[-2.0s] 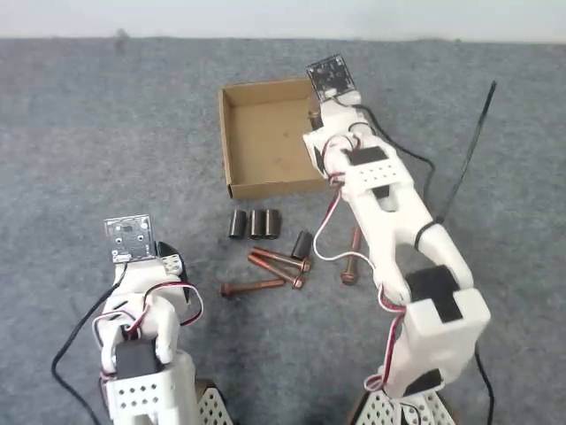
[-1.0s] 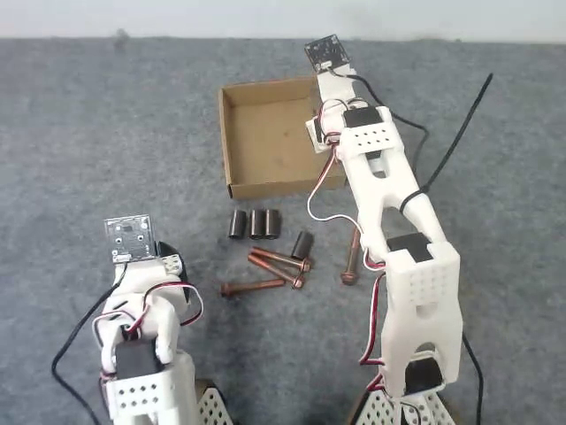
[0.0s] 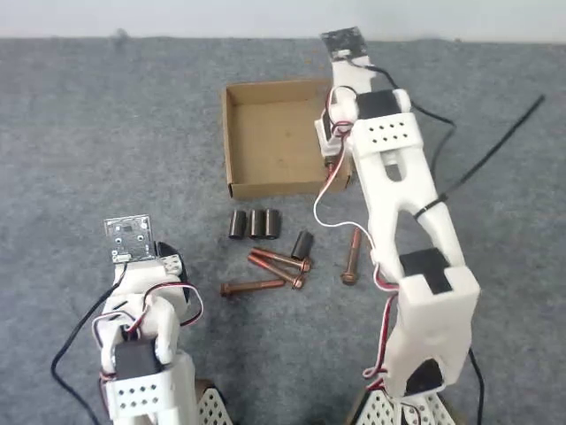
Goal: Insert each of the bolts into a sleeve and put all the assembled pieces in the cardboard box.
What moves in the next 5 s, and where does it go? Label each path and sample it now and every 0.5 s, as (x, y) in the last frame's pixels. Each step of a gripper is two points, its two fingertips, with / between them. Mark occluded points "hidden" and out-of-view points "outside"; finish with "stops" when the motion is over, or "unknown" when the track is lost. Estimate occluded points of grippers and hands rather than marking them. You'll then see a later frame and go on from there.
black sleeve: (302, 244) (302, 244) (302, 244) hidden hidden (302, 245) (317, 255) (343, 270) (375, 286) hidden hidden
right gripper: (327, 148)/(349, 144) (322, 192)/(345, 194) (295, 245)/(321, 246) (290, 251)/(315, 257) (289, 247)/(313, 253) (292, 248)/(311, 251) (309, 256)/(325, 257) (335, 270)/(351, 267) (366, 288)/(384, 285) (372, 290)/(389, 288) (383, 284)/(399, 284)

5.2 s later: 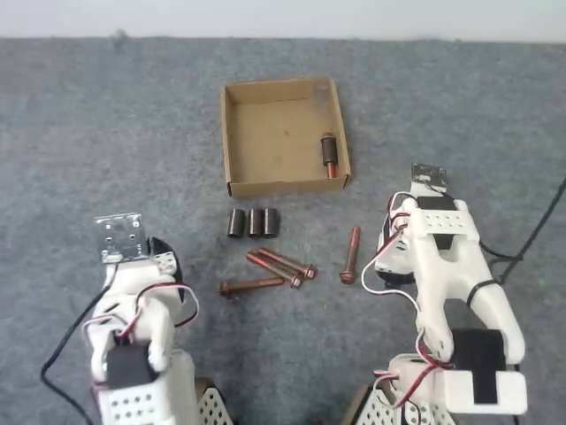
copper bolt: (252, 286) hidden hidden hidden hidden (245, 262) (243, 255) stops
left gripper: (148, 240)/(154, 237) (176, 251)/(187, 253) (209, 262)/(225, 269) (237, 273)/(257, 284) (234, 275)/(249, 284) (226, 256)/(235, 250) (230, 246)/(240, 240) stops

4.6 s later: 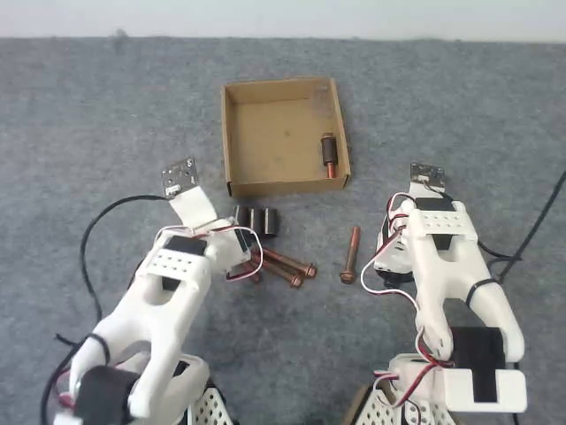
black sleeve: (392, 279) (392, 279) (392, 279) (392, 279) (392, 279) (392, 279) (392, 279) hidden (372, 141) (341, 140) (313, 178)
copper bolt: (243, 255) (239, 257) (234, 259) (234, 259) (234, 259) (214, 240) (202, 229) stops
left gripper: (231, 245)/(241, 239) (228, 247)/(238, 241) (224, 248)/(235, 244) (224, 249)/(235, 244) (225, 249)/(235, 244) (203, 229)/(213, 224) (189, 218)/(199, 212) stops
right gripper: (385, 279)/(401, 281) (385, 279)/(401, 281) (385, 279)/(401, 281) (385, 279)/(401, 281) (385, 279)/(401, 281) (385, 279)/(401, 281) (386, 253)/(402, 255) (384, 190)/(401, 191) (363, 141)/(381, 142) (332, 140)/(351, 139) (304, 178)/(322, 174)

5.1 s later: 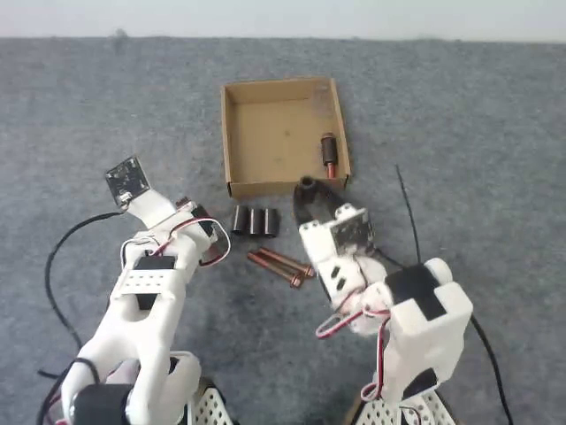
black sleeve: (307, 188) (299, 224) (299, 222) (287, 228) (275, 233) (263, 238) (256, 233) (253, 231) (254, 234) (256, 236) (269, 240)
copper bolt: (201, 228) (201, 228) (192, 196) (199, 189) (207, 182) (214, 175) (217, 179) (221, 186) (230, 192) (234, 187) (257, 195)
left gripper: (186, 216)/(195, 209) (186, 216)/(195, 209) (179, 182)/(189, 175) (187, 175)/(199, 169) (196, 169)/(208, 163) (205, 162)/(218, 157) (207, 167)/(220, 162) (211, 174)/(224, 171) (221, 181)/(234, 179) (225, 177)/(239, 175) (248, 185)/(262, 185)
right gripper: (298, 188)/(317, 183) (289, 223)/(308, 217) (289, 222)/(308, 215) (278, 228)/(296, 221) (266, 234)/(284, 226) (255, 240)/(272, 232) (248, 235)/(264, 226) (245, 233)/(261, 224) (247, 237)/(262, 228) (248, 240)/(264, 230) (261, 244)/(276, 234)

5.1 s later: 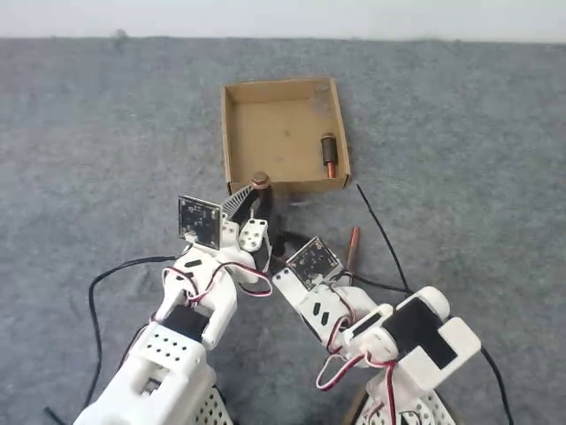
black sleeve: (272, 241) (272, 241) (272, 241) (272, 241) (272, 241) (270, 243) (272, 242) (275, 240) (277, 236) (277, 236) (277, 227)
copper bolt: (263, 197) (263, 197) (263, 203) (264, 208) (264, 211) (264, 210) (263, 208) (264, 209) (266, 210) (267, 210) (269, 215)
left gripper: (254, 187)/(268, 188) (255, 187)/(269, 188) (254, 193)/(269, 194) (255, 198)/(270, 199) (256, 201)/(271, 202) (256, 199)/(271, 200) (255, 197)/(270, 198) (255, 198)/(270, 198) (258, 200)/(274, 200) (259, 201)/(275, 201) (260, 205)/(276, 206)
right gripper: (264, 245)/(279, 235) (264, 245)/(279, 235) (264, 245)/(279, 235) (265, 245)/(280, 235) (265, 246)/(281, 235) (263, 247)/(279, 238) (264, 245)/(282, 237) (267, 242)/(284, 235) (269, 240)/(286, 231) (269, 239)/(286, 230) (269, 229)/(285, 220)

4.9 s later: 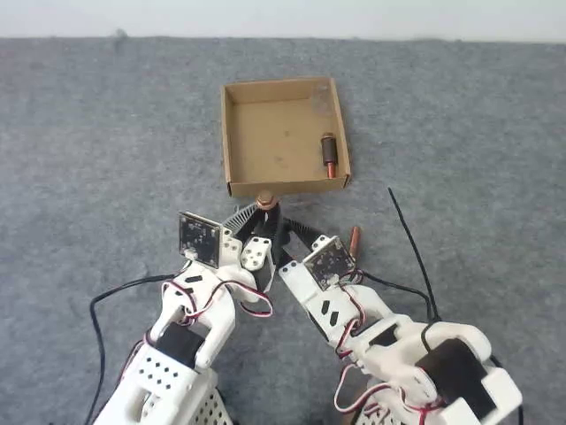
black sleeve: (278, 228) (275, 220) (275, 220) (284, 218) (286, 218) (291, 217) (290, 219) (301, 213) (325, 194) (329, 143) (322, 119)
copper bolt: (269, 214) (270, 216) (270, 216) (283, 220) (285, 222) (291, 220) (291, 220) (301, 215) (325, 195) (329, 144) (322, 119)
left gripper: (260, 205)/(276, 205) (261, 207)/(277, 209) (261, 207)/(277, 209) (265, 208)/(294, 220) (266, 210)/(299, 222) (262, 209)/(296, 217) (234, 192)/(269, 189) (202, 197)/(209, 197) (178, 223)/(184, 221) (185, 235)/(191, 233) (185, 235)/(191, 233)
right gripper: (270, 231)/(286, 221) (268, 221)/(284, 213) (268, 221)/(284, 213) (276, 220)/(294, 211) (278, 220)/(296, 211) (282, 218)/(301, 210) (281, 219)/(301, 211) (291, 213)/(311, 206) (315, 195)/(335, 190) (319, 144)/(340, 141) (311, 119)/(333, 116)

